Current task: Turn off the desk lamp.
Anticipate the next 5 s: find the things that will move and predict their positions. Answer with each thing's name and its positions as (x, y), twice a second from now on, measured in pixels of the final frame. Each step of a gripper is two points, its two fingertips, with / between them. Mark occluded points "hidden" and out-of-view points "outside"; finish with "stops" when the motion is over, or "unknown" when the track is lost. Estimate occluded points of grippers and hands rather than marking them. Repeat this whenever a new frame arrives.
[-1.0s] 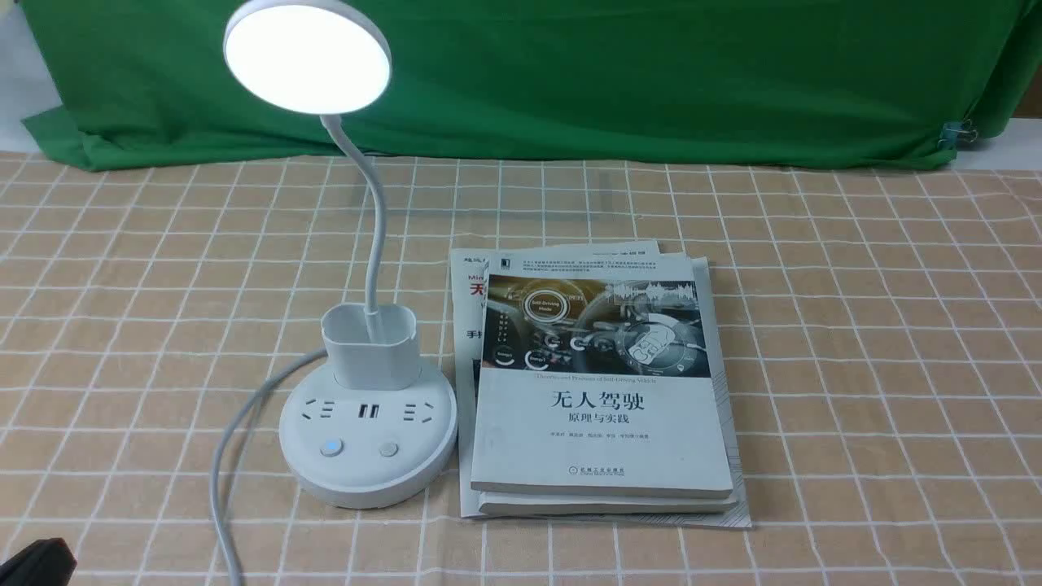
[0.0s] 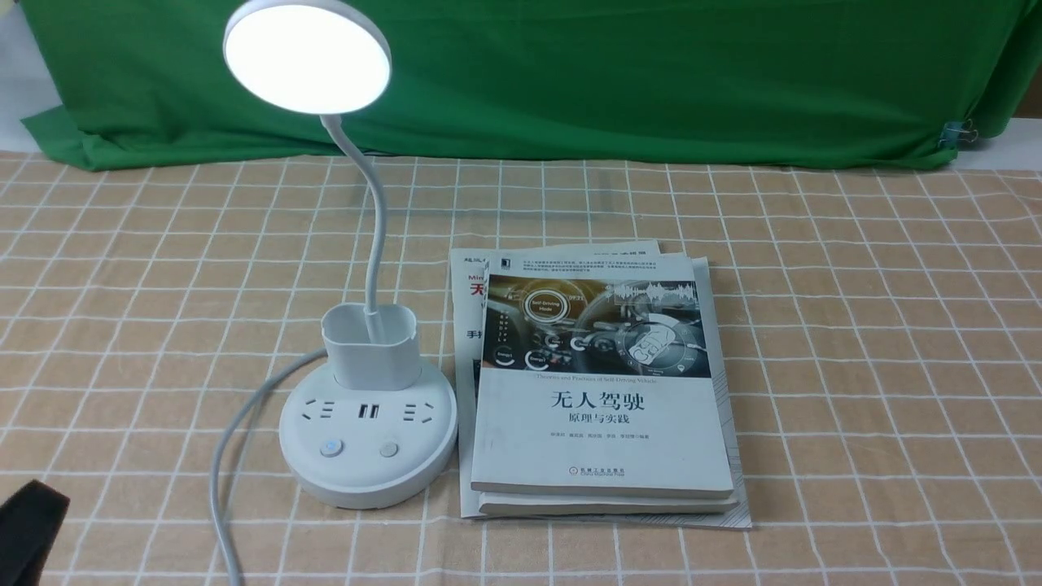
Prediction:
robot's left gripper: (26, 505)/(26, 505) (96, 511)/(96, 511) (209, 497)/(209, 497) (396, 457)/(396, 457) (391, 457)/(391, 457) (393, 422)/(393, 422) (398, 452)/(398, 452) (401, 416)/(401, 416) (367, 427)/(367, 427) (189, 475)/(189, 475) (172, 525)/(172, 525)

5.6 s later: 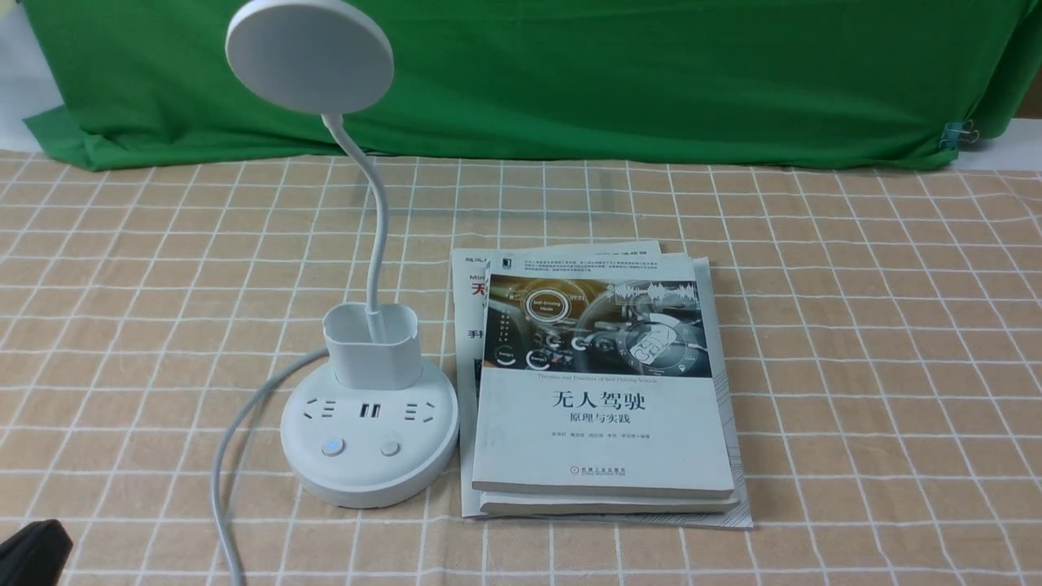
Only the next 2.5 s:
robot's left gripper: (31, 540)/(31, 540) (45, 565)/(45, 565) (36, 563)/(36, 563) stops

